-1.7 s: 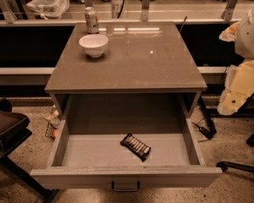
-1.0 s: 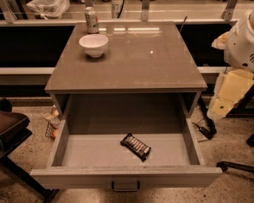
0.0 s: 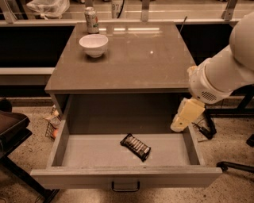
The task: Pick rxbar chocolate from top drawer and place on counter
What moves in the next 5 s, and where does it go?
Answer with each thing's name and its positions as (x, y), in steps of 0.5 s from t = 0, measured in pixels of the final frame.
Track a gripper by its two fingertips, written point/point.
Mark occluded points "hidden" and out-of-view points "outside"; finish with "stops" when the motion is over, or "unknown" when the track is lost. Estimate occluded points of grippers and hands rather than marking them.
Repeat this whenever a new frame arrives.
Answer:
robot gripper with yellow fingers: (175, 129)/(188, 71) (171, 129)/(187, 73) (161, 138)/(178, 88) (148, 147)/(164, 107) (134, 152)/(151, 118) (127, 155)/(145, 123) (121, 159)/(139, 128) (122, 162)/(138, 133) (127, 162)/(142, 136) (130, 158)/(140, 141) (132, 153)/(140, 139)

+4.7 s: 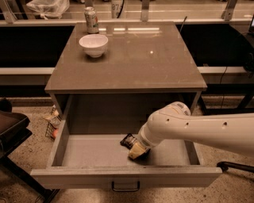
black rxbar chocolate bar: (136, 147) (136, 143) (136, 138) (136, 128) (137, 102) (131, 76) (128, 62) (127, 56) (129, 52) (135, 46) (144, 43)
robot gripper with yellow fingers: (131, 157)/(140, 143) (132, 151)/(140, 138) (133, 146)/(140, 133) (133, 134)/(140, 121) (133, 109)/(140, 96) (126, 81)/(134, 69) (123, 66)/(131, 56) (122, 60)/(130, 51) (123, 54)/(133, 46) (128, 47)/(140, 41) (137, 44)/(150, 40)

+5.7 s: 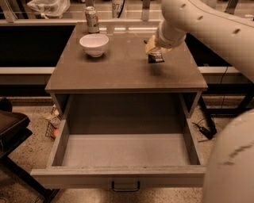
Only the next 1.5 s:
black rxbar chocolate bar: (154, 52) (156, 51) (160, 52) (159, 61)
robot gripper with yellow fingers: (147, 53)/(161, 51) (148, 53)/(163, 50) (152, 54)/(167, 51) (142, 52)/(182, 49)

